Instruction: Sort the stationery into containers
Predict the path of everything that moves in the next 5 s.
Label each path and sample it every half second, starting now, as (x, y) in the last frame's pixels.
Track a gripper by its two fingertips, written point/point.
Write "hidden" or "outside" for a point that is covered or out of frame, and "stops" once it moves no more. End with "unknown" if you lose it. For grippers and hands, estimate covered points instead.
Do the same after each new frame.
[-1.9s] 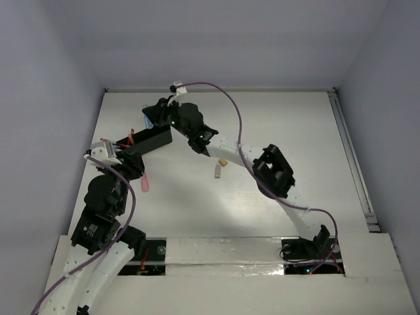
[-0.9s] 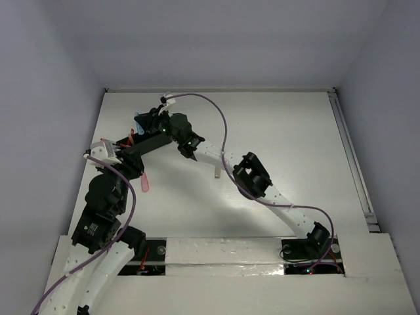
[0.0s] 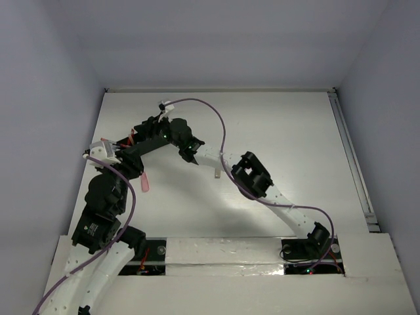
pink highlighter: (144, 181) (144, 181) (144, 181) (144, 181) (144, 183) (147, 182) (144, 146) hidden hidden hidden hidden
robot's left gripper: (128, 151)/(137, 149) (140, 149)/(142, 149) (138, 161)/(146, 156) (138, 176)/(146, 170) (138, 177)/(144, 172) (142, 178)/(146, 175) (131, 117)/(136, 113) (120, 114)/(125, 111) (128, 116)/(133, 114) (134, 122)/(138, 119) (133, 122)/(137, 119)
robot's right gripper: (135, 127)/(142, 123) (168, 120)/(168, 120) (215, 156)/(215, 156) (232, 160)/(232, 160) (237, 159)/(237, 159) (236, 160)/(236, 160) (233, 163)/(233, 163) stops

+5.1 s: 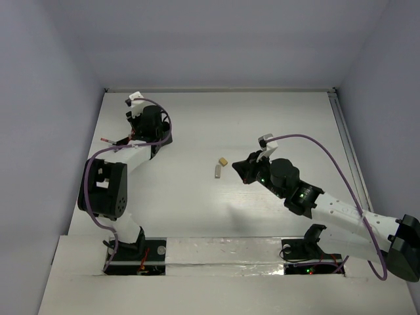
grey-white eraser: (218, 171) (218, 171) (218, 171) hidden (208, 166) (161, 118) (156, 120) (157, 122) hidden hidden hidden
robot's left gripper: (133, 122)/(138, 120) (131, 120)/(139, 115) (134, 104)/(135, 103) (152, 146)/(155, 146) (155, 148)/(158, 148) (151, 148)/(154, 148) stops
robot's right gripper: (233, 163)/(233, 163) (233, 163)/(233, 163) (219, 170)/(227, 168) (216, 167)/(223, 165) (206, 160)/(210, 160) (160, 110)/(163, 109) (154, 113)/(157, 112) (155, 115)/(159, 114) (157, 119)/(160, 118) (211, 127)/(211, 127) (225, 161)/(235, 156)

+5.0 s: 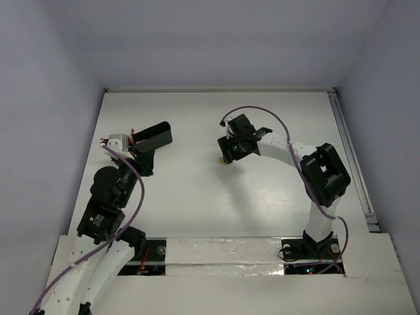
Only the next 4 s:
small yellow eraser: (223, 161) (223, 161) (215, 153) (178, 122) (158, 123) (151, 124) (154, 128) hidden hidden
robot's left gripper: (151, 148)/(154, 148) (151, 148)/(155, 148) (152, 148)/(155, 148) (151, 148)/(155, 148) (152, 148)/(156, 148) (152, 148)/(156, 148) (152, 148)/(156, 148) (152, 148)/(156, 148) (148, 147)/(164, 147)
robot's right gripper: (225, 161)/(235, 156) (219, 162)/(227, 157) (217, 159)/(219, 158) (176, 111)/(178, 111) (153, 117)/(155, 116) (152, 118)/(154, 117) (152, 122)/(157, 120) (155, 123)/(159, 121) (222, 118)/(223, 118)

